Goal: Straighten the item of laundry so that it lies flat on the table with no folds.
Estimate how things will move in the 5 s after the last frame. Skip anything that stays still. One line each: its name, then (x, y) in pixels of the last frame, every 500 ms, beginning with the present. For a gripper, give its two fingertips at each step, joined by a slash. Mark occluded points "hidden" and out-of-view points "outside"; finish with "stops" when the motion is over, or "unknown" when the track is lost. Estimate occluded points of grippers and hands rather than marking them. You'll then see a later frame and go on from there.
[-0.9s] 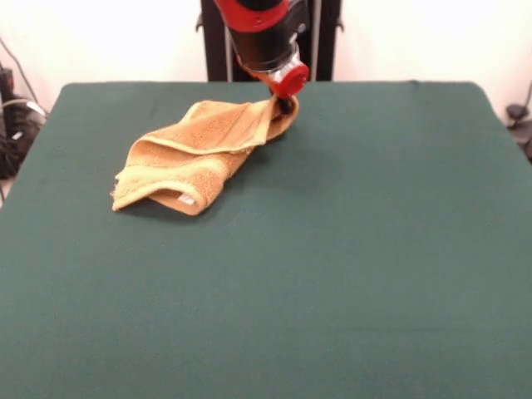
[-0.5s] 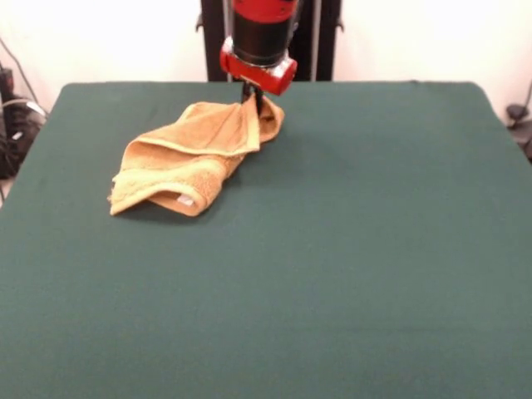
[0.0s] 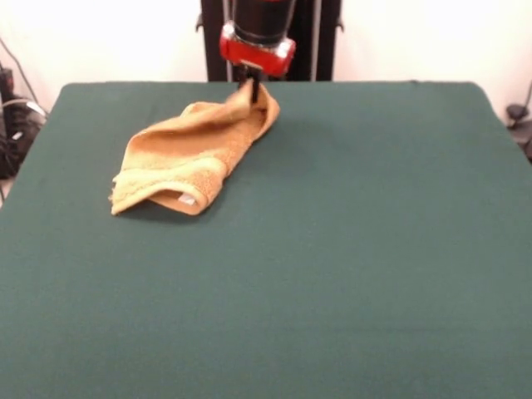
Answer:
orange towel: (193, 150) (197, 136) (196, 139) (194, 149) (195, 149) (201, 150) (234, 141) (247, 152) (252, 164) (252, 175) (252, 176)
gripper: (248, 106)/(248, 106) (241, 78)/(241, 78) (240, 101)/(240, 101) (250, 122)/(250, 122) (254, 122)/(254, 122) (275, 121)/(275, 121) (305, 104)/(305, 104) (319, 96)/(319, 96) (326, 116)/(326, 116) (325, 142)/(325, 142) (331, 157)/(331, 157)

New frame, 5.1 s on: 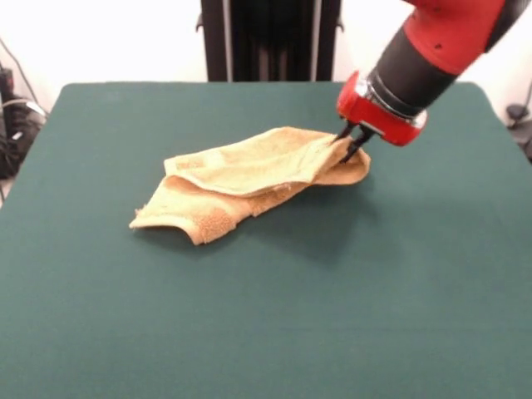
orange towel: (252, 176) (252, 178) (254, 187) (273, 204) (280, 218) (286, 231) (289, 243) (288, 246) stops
gripper: (332, 158)/(332, 158) (337, 166)/(337, 166) (340, 171)/(340, 171) (357, 189)/(357, 189) (362, 208)/(362, 208) (374, 226)/(374, 226) (376, 250)/(376, 250) (373, 264)/(373, 264) (373, 270)/(373, 270) (386, 271)/(365, 260) (395, 264)/(366, 249)

